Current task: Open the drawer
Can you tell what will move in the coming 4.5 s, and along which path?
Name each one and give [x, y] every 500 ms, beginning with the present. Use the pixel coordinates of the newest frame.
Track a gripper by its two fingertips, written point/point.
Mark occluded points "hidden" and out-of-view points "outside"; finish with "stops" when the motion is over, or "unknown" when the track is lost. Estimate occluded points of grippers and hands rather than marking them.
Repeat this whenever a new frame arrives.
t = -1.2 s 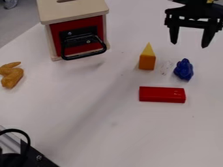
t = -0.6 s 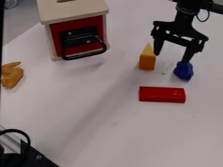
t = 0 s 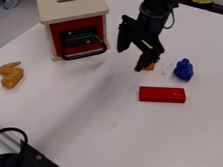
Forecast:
red drawer with black handle: [78, 37] [78, 37] [78, 37] [78, 37] [78, 37] [79, 40] [81, 43] [84, 47] [86, 49] [87, 50]
black robot gripper: [120, 52]/[137, 71] [85, 52]/[97, 73] [79, 54]/[87, 73] [86, 57]/[92, 69] [93, 61]/[98, 66] [95, 66]/[100, 71] [97, 72]/[103, 77] [102, 79]/[111, 84] [107, 82]/[116, 87] [117, 82]/[121, 89]

